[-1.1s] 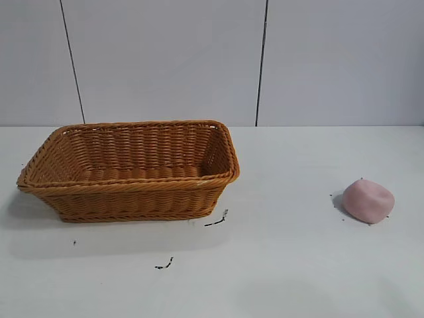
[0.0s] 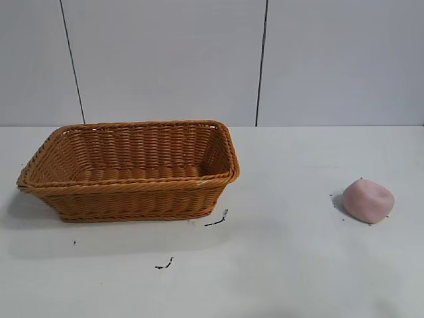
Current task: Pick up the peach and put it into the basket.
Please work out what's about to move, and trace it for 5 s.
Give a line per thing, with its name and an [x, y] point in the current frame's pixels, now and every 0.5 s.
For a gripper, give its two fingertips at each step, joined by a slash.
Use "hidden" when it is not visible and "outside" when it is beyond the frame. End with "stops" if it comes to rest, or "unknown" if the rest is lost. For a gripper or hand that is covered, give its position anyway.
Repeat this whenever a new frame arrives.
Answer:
pink peach: [368, 201] [368, 201] [368, 201] [368, 201] [368, 201] [366, 174] [358, 101] [254, 86] [172, 96] [153, 147] [145, 169]
black robot gripper: outside outside [346, 136]/[413, 133] [338, 182]/[402, 177] [335, 205]/[394, 200] [340, 183]/[387, 176] [347, 108]/[373, 99] [245, 94]/[267, 84] [163, 101]/[189, 88] [143, 140]/[186, 120] [164, 124]/[215, 108]

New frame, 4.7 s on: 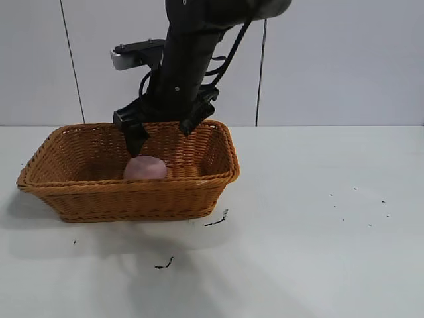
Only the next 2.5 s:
black robot gripper: [134, 157]/[185, 134] [187, 98]/[238, 87] [276, 68]/[328, 64] [318, 39]/[377, 38] outside outside

